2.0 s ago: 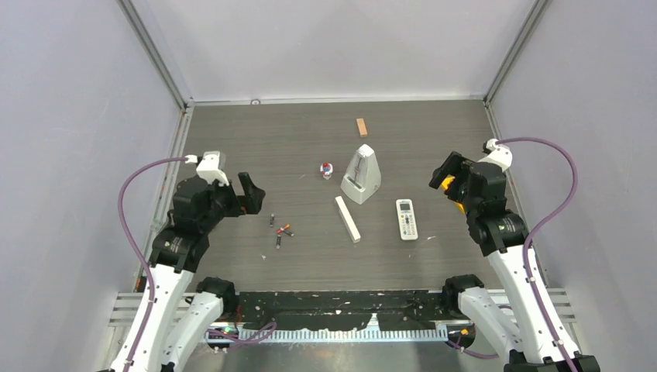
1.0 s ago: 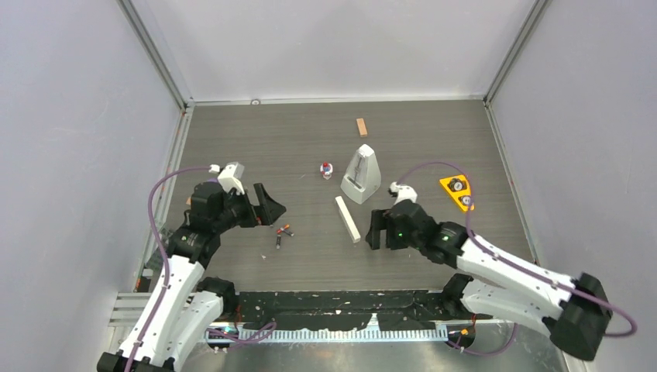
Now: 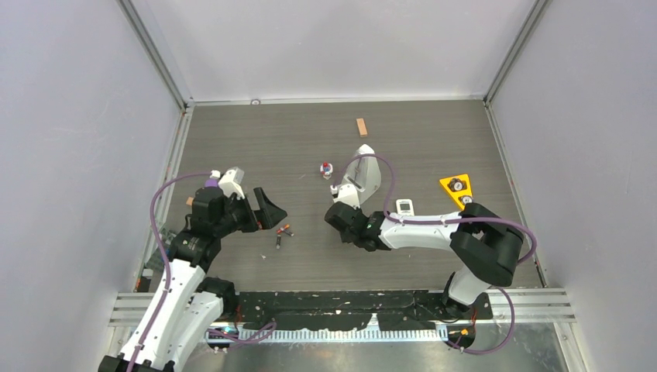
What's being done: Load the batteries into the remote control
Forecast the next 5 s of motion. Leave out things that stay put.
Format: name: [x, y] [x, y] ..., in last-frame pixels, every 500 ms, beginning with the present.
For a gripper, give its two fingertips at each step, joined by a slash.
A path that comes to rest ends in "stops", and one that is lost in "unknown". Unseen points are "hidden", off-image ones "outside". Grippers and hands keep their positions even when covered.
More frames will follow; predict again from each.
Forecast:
slim white remote control: hidden hidden [300, 204] [290, 204] [286, 202] [280, 198] [277, 197] [278, 198] [281, 205] [274, 196] [269, 193]
white battery cover: hidden hidden [309, 221] [301, 221] [299, 219] [294, 210] [293, 208] [294, 209] [297, 217] [307, 211] [311, 217]
robot's left gripper: [263, 215]/[285, 212] [271, 212]/[291, 212] [284, 192]/[290, 196] [291, 190]/[291, 191] [290, 189]/[290, 189] [281, 183]/[280, 181] [276, 183]/[274, 181] [276, 183]/[273, 180] [277, 192]/[275, 189] [269, 186]/[267, 183] [262, 183]/[262, 180]
robot's right gripper: [344, 229]/[350, 227] [330, 216]/[336, 214] [305, 219]/[308, 217] [294, 220]/[296, 219] [286, 213]/[294, 213] [289, 209]/[296, 214] [286, 200]/[290, 204] [286, 201]/[288, 204] [292, 210]/[294, 212] [299, 209]/[301, 213] [310, 213]/[310, 213]

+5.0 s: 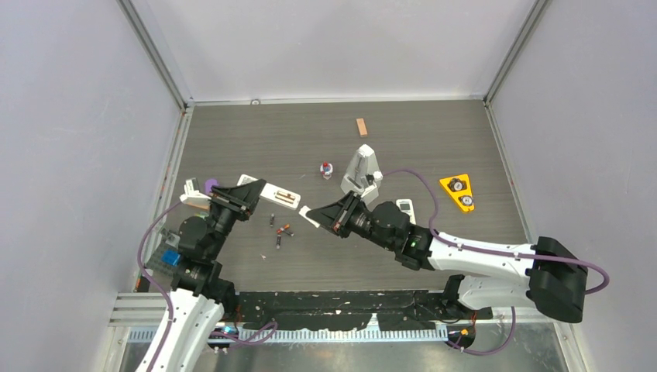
slim white remote control: [269, 192] [270, 205] [266, 220] [277, 233] [278, 241] [277, 245] [255, 222] [221, 226] [219, 227] [235, 224] [253, 221]
white battery cover: [310, 217] [341, 229] [346, 239] hidden hidden hidden hidden hidden [346, 239] hidden hidden
robot's left gripper: [263, 183]/[263, 179] [265, 195]/[268, 192] [264, 206]/[269, 206] [281, 220]/[284, 223] [286, 229]/[287, 234] [287, 230]/[288, 234] [263, 206]/[267, 208] [214, 211]/[220, 209] [212, 214]/[219, 212] [217, 215]/[224, 213] [230, 213]/[236, 211]
robot's right gripper: [308, 213]/[308, 213] [337, 226]/[338, 226] [347, 235]/[363, 234] [317, 239]/[331, 226] [286, 268]/[291, 249] [280, 266]/[281, 261] [284, 249]/[296, 235] [275, 239]/[288, 232] [283, 237]/[294, 227] [285, 231]/[287, 228] [299, 228]/[300, 227]

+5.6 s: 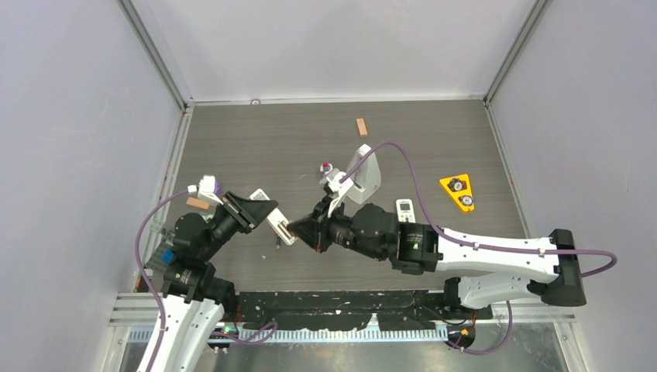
small black battery: [286, 229] hidden hidden hidden hidden hidden hidden hidden [290, 244] stops
robot's right gripper: [290, 224]/[291, 222] [281, 240]/[283, 239] [281, 238]/[282, 237] [281, 237]/[283, 235] [281, 237]/[283, 235] [282, 239]/[284, 237] [279, 245]/[287, 236] [282, 236]/[307, 219] [282, 236]/[306, 229] [276, 234]/[292, 232] [278, 235]/[289, 234]

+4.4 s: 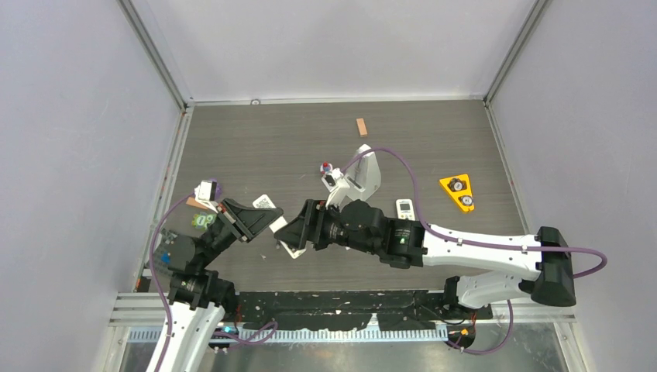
robot's right gripper: [276, 234]/[292, 231] [278, 235]/[289, 234] [277, 236]/[284, 236] [274, 244]/[287, 241] [278, 234]/[291, 233] [280, 234]/[289, 234] [286, 230]/[301, 228] [291, 231]/[304, 227] [288, 234]/[300, 229] [284, 237]/[289, 235] [280, 242]/[284, 240]

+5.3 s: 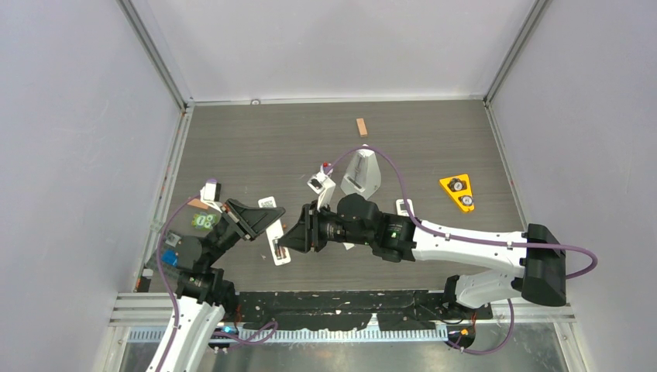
slim white remote control: [274, 231] [273, 230] [273, 229] [272, 228] [271, 227] [270, 226] [272, 227] [270, 222] [254, 210] [236, 208] [231, 214]
small black battery: [278, 249] [278, 247] [277, 246] [277, 246] [276, 247] [275, 248] [286, 266] [296, 291] [297, 301] hidden hidden
robot's left gripper: [283, 207]/[282, 207] [283, 207]/[282, 207] [280, 204]/[279, 204] [280, 204]/[279, 204] [280, 204]/[279, 204] [279, 201]/[278, 201] [280, 203]/[281, 201] [273, 209]/[277, 205] [248, 190]/[253, 187] [233, 188]/[238, 185] [229, 192]/[234, 189]
robot's right gripper: [280, 243]/[285, 240] [279, 243]/[287, 240] [279, 245]/[292, 242] [277, 238]/[290, 237] [275, 238]/[281, 238] [273, 240]/[279, 239] [289, 229]/[302, 229] [306, 243]/[322, 241] [297, 284]/[312, 270] [297, 294]/[312, 285] [289, 305]/[300, 300]

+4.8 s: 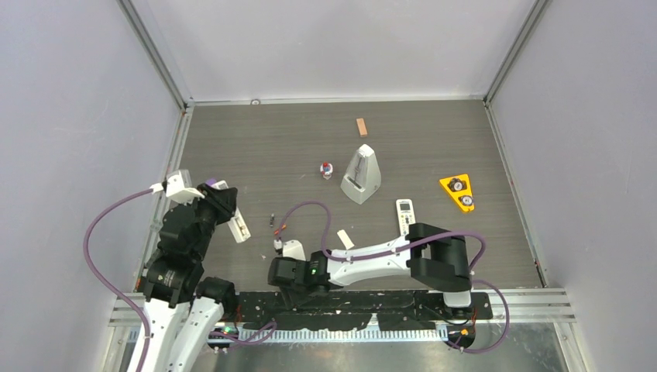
slim white remote control: [232, 212] [230, 218] [248, 221] [266, 223] [275, 223] [286, 227] [304, 224] [308, 229] [309, 235] [307, 238] [313, 230]
small black battery: hidden hidden hidden [313, 234] [295, 229] hidden hidden hidden hidden hidden hidden
robot's left gripper: [229, 190]/[234, 188] [227, 197]/[233, 194] [231, 199]/[236, 197] [276, 205]/[279, 205] [281, 196]/[281, 196] [284, 201]/[286, 198] [305, 208]/[310, 205] [302, 220]/[311, 217] [304, 221]/[309, 219] [308, 221]/[313, 219] [315, 207]/[317, 206]
robot's right gripper: [288, 304]/[302, 298] [289, 303]/[297, 299] [299, 292]/[301, 291] [318, 245]/[321, 244] [285, 232]/[288, 231] [302, 240]/[304, 239] [329, 247]/[331, 247] [343, 246]/[345, 246] [344, 247]/[347, 246] [338, 246]/[341, 245] [320, 238]/[323, 237]

